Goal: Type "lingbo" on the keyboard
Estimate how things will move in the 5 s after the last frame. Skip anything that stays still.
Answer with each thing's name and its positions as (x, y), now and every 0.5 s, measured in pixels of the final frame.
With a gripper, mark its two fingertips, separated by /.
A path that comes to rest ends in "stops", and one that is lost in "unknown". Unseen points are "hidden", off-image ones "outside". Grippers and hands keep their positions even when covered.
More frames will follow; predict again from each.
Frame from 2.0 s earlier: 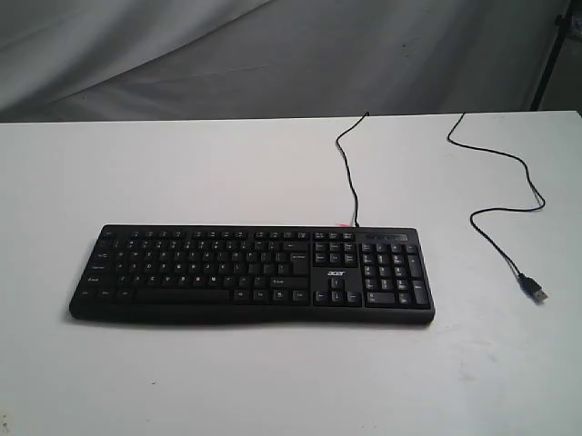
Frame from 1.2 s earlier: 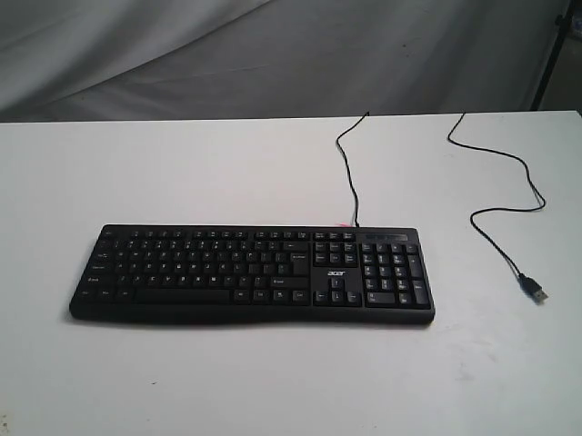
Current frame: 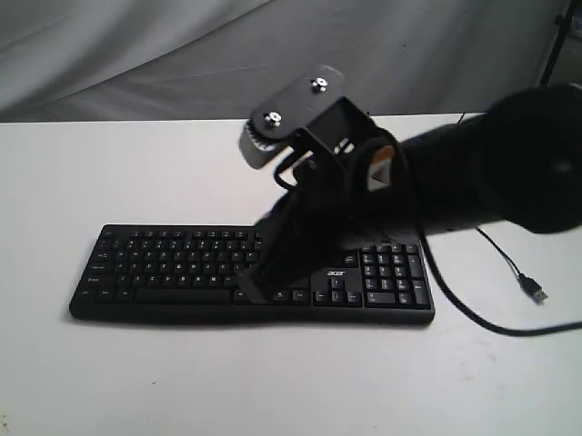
robot's right gripper: (265, 230)/(265, 230) (216, 235)/(216, 235) (227, 249)/(227, 249) (223, 246)/(223, 246) (224, 254)/(224, 254) (234, 256)/(234, 256) (235, 260)/(235, 260) (230, 249)/(230, 249) (219, 242)/(219, 242) stops

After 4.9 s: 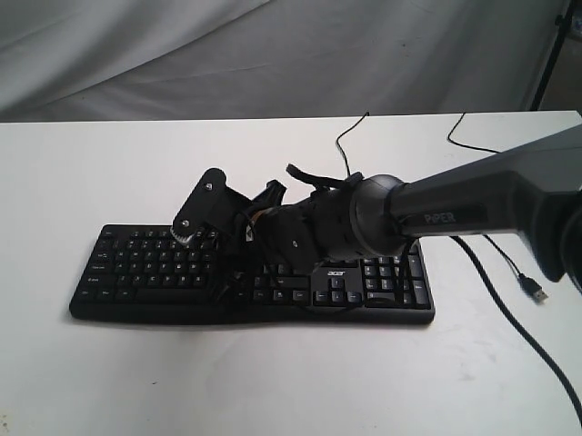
robot's right gripper: (218, 244)/(218, 244) (215, 251)/(215, 251) (208, 239)/(208, 239) (191, 251)/(191, 251) (194, 268)/(194, 268) (192, 265)/(192, 265) (194, 272)/(194, 272) (174, 241)/(174, 241) (167, 256)/(167, 256) stops

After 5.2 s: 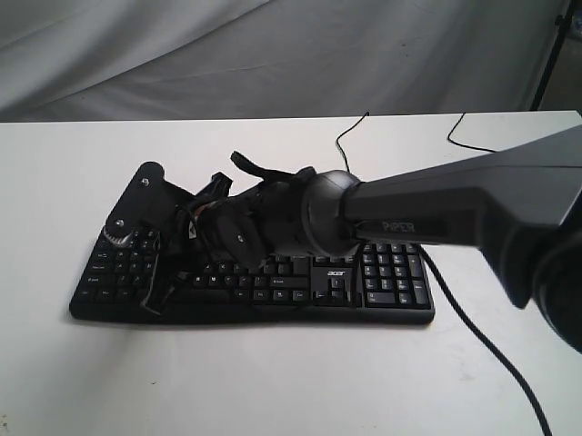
robot's right gripper: (161, 246)/(161, 246) (169, 255)/(169, 255) (176, 264)/(176, 264) (178, 268)/(178, 268) (178, 269)/(178, 269) (224, 238)/(224, 238) (236, 242)/(236, 242) (234, 246)/(234, 246) (231, 230)/(231, 230) (302, 201)/(302, 201) (446, 181)/(446, 181)

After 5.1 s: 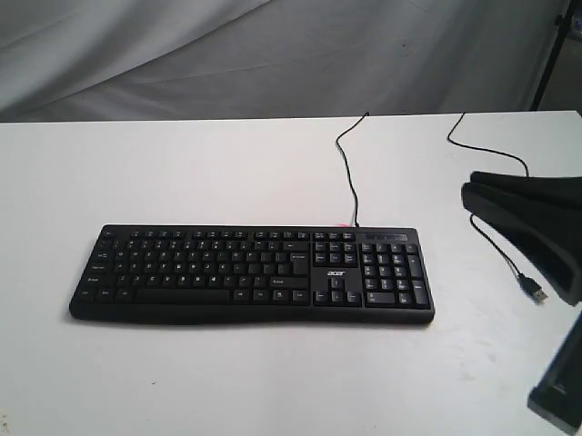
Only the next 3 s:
robot's right gripper: (466, 189)/(466, 189) outside outside outside outside stops

